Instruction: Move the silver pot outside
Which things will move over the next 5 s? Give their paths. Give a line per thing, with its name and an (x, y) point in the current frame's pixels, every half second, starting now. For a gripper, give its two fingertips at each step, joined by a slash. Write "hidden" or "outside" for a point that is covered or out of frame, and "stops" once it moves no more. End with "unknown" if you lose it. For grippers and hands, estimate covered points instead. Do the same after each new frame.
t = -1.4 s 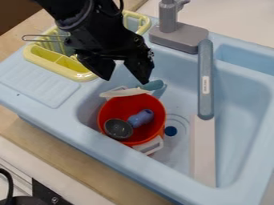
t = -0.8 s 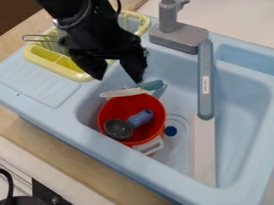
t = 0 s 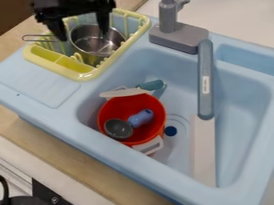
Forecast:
silver pot: (97, 45) (97, 45) (97, 45) (97, 45) (97, 45) (97, 45) (97, 45) (96, 44) (100, 39) (105, 25) (104, 22)
black robot gripper: (64, 41)/(105, 34) (65, 42)/(103, 32) (66, 43)/(101, 31) (66, 46)/(100, 32) (70, 54)/(103, 41) (71, 57)/(104, 46) (71, 57)/(96, 51) (72, 57)/(86, 55) (76, 55)/(86, 52) (79, 45)/(87, 40) (74, 42)/(83, 37)

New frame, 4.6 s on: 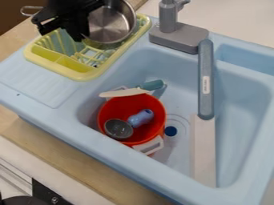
silver pot: (106, 21) (98, 23) (76, 31) (66, 45) (56, 58) (51, 64) (49, 66) (46, 67) stops
black robot gripper: (79, 42)/(87, 37) (67, 43)/(76, 38) (43, 53)/(53, 48) (31, 67)/(43, 62) (20, 81)/(33, 76) (12, 82)/(32, 75) (7, 76)/(38, 65) (1, 71)/(43, 55) (33, 77)/(78, 66) (75, 87)/(121, 82) (100, 92)/(147, 92)

